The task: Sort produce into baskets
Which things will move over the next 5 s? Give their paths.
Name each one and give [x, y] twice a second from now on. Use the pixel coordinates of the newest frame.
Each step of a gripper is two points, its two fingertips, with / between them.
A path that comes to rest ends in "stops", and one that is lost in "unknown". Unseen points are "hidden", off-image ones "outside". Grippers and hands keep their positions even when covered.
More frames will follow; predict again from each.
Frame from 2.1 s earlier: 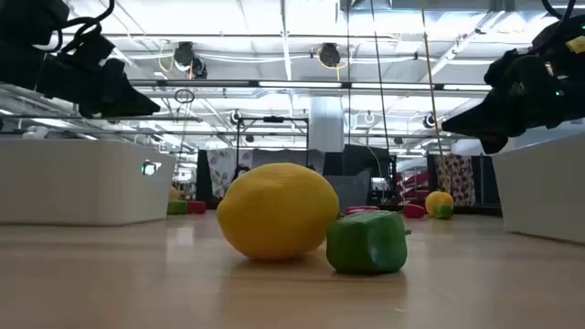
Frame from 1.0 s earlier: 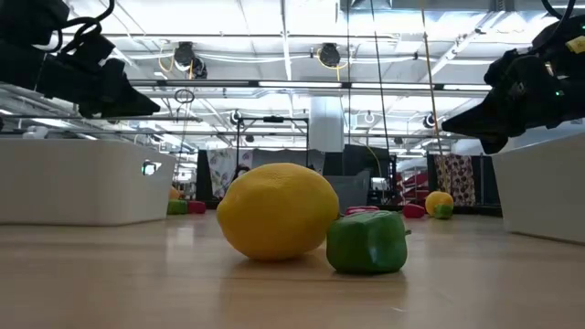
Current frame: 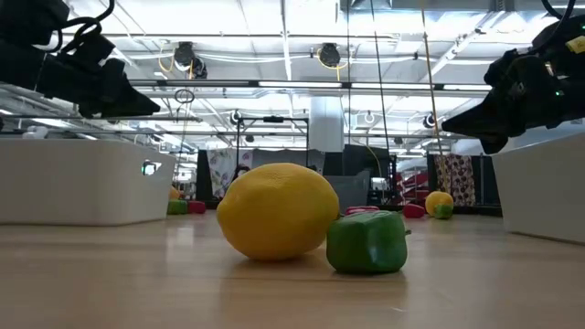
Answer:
robot's left gripper: [153, 112]/[160, 110] [153, 112]/[160, 110] [153, 112]/[160, 110] [153, 112]/[160, 110] [153, 112]/[160, 110] [153, 112]/[160, 110] [153, 112]/[160, 110] [156, 113]/[162, 102] [171, 60]/[169, 46] [214, 35]/[211, 17] [286, 23]/[288, 0]
robot's right gripper: [442, 128]/[442, 128] [442, 128]/[442, 128] [442, 128]/[442, 128] [442, 128]/[442, 128] [442, 128]/[442, 128] [442, 128]/[442, 128] [442, 128]/[442, 128] [436, 81]/[436, 81] [429, 31]/[428, 32] [382, 12]/[377, 21] [397, 16]/[389, 28]

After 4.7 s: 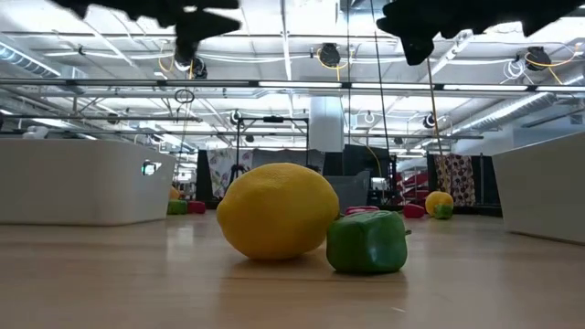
robot's left gripper: [244, 25]/[241, 5] [300, 37]/[305, 15] [322, 101]/[331, 88] [313, 138]/[328, 124] [299, 185]/[335, 178] [293, 214]/[330, 217] [296, 215]/[319, 218] [285, 129]/[300, 129] [293, 145]/[303, 147] [299, 163]/[308, 166] [297, 157]/[308, 163]
robot's right gripper: [382, 13]/[376, 24] [401, 10]/[393, 24] [404, 6]/[395, 19] [405, 11]/[396, 23] [405, 11]/[396, 23] [405, 12]/[396, 25] [405, 13]/[396, 25] [405, 13]/[396, 25] [392, 38]/[387, 45] [395, 49]/[390, 55] [394, 48]/[389, 54]

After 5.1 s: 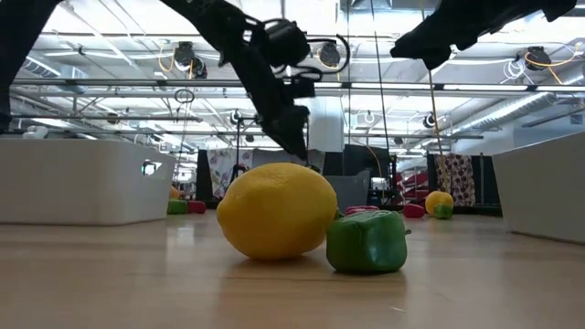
round orange fruit: [167, 198] [167, 198] [167, 198] [166, 198] [165, 198] [166, 195] [198, 162] [264, 129] [305, 143] [317, 169] [332, 195]
robot's left gripper: [292, 152]/[303, 157] [218, 115]/[227, 118] [164, 158]/[176, 159] [150, 186]/[161, 188] [142, 203]/[153, 207] [145, 205]/[153, 208] [180, 169]/[191, 169] [274, 134]/[286, 123] [312, 151]/[326, 145] [308, 160]/[324, 155] [304, 143]/[318, 138]

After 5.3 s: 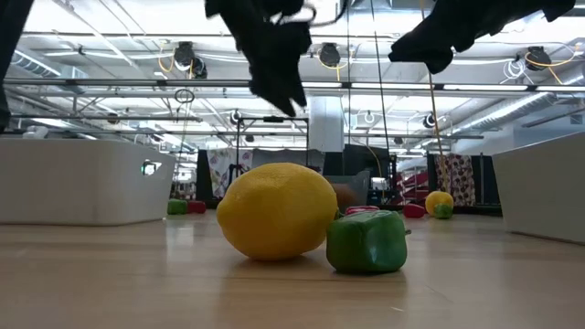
robot's left gripper: [294, 116]/[303, 105] [207, 57]/[174, 2] outside outside outside outside outside outside [32, 113]/outside [294, 109]/[301, 103] [299, 150]/[310, 147]
robot's right gripper: [391, 51]/[388, 58] [391, 50]/[388, 59] [381, 26]/[379, 35] outside outside/[371, 0] outside/[371, 2] outside/[372, 4] outside/[372, 6] [378, 14]/[375, 22] [389, 48]/[387, 56] [403, 68]/[401, 77]

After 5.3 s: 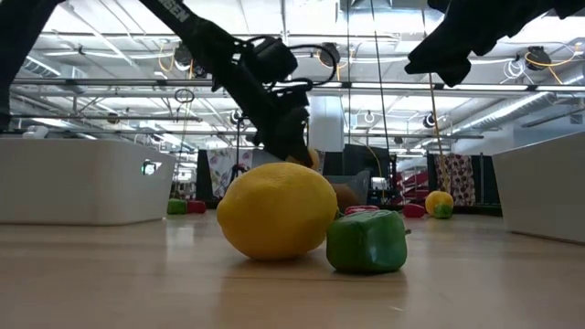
yellow-orange citrus fruit: [303, 160] [332, 184] [350, 198] stops
robot's left gripper: [300, 165]/[310, 164] [303, 160]/[316, 159] [312, 147]/[326, 145] [374, 143]/[397, 137] [415, 158]/[446, 149] [406, 145]/[433, 148] [304, 93]/[315, 102] [236, 51]/[247, 59] [215, 42]/[230, 36] [218, 51]/[234, 45] [218, 52]/[234, 47]
robot's right gripper: [408, 61]/[405, 71] [400, 47]/[396, 56] [400, 47]/[396, 56] [420, 45]/[417, 53] [439, 52]/[439, 58] [448, 68]/[453, 72] [439, 86]/[447, 90] [412, 126]/[424, 129] [414, 168]/[435, 170] [419, 187]/[448, 187] [425, 213]/[454, 210]

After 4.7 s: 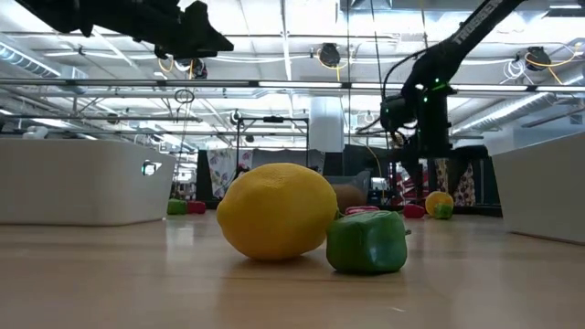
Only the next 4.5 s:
round yellow lemon: [439, 204] [439, 204] [431, 193] [361, 142] [333, 151] [334, 152] [339, 154] hidden hidden hidden
robot's left gripper: [218, 52]/[234, 47] [218, 53]/[234, 48] [218, 57]/[233, 52] [218, 57]/[233, 52] [220, 55]/[235, 50] [220, 55]/[235, 51] [220, 55]/[235, 51] [220, 54]/[235, 50] [215, 60]/[228, 59] [201, 56]/[212, 54]
robot's right gripper: [422, 199]/[451, 198] [427, 215]/[454, 212] [419, 201]/[439, 201] [344, 143]/[359, 152] [318, 152]/[332, 158] [320, 154]/[333, 159] [325, 157]/[338, 162] [322, 154]/[341, 161] [296, 103]/[309, 125] [306, 62]/[287, 93]

